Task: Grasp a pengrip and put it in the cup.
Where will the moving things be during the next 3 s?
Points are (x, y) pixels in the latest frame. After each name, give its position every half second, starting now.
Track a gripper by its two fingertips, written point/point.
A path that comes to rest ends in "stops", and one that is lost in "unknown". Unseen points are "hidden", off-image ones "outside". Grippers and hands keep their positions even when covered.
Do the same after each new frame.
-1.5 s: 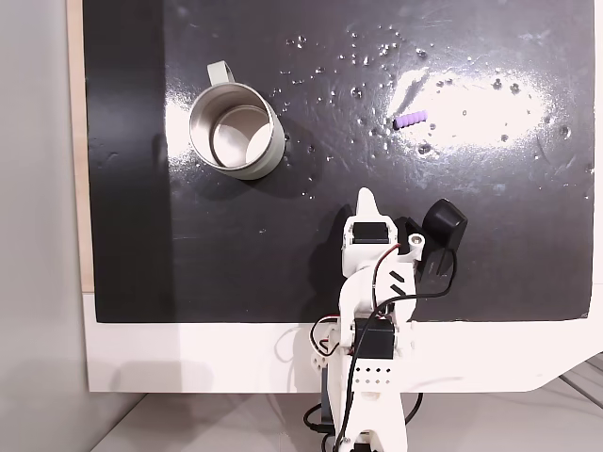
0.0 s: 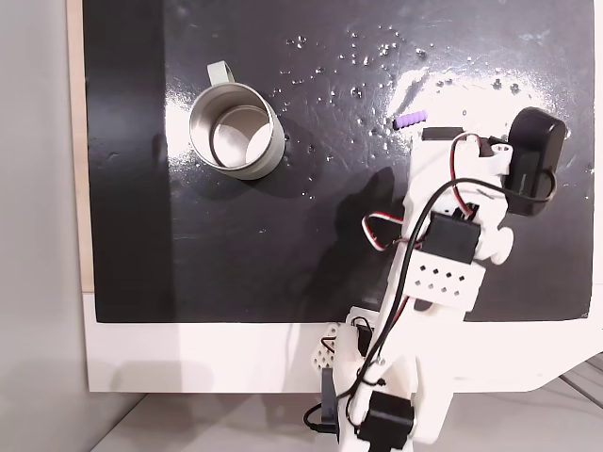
gripper: (436, 136)/(436, 136) (431, 132)/(431, 130) (427, 133)/(428, 108) (413, 136)/(413, 125) (412, 130)/(412, 130) (316, 110)/(316, 109) (240, 140)/(240, 140)

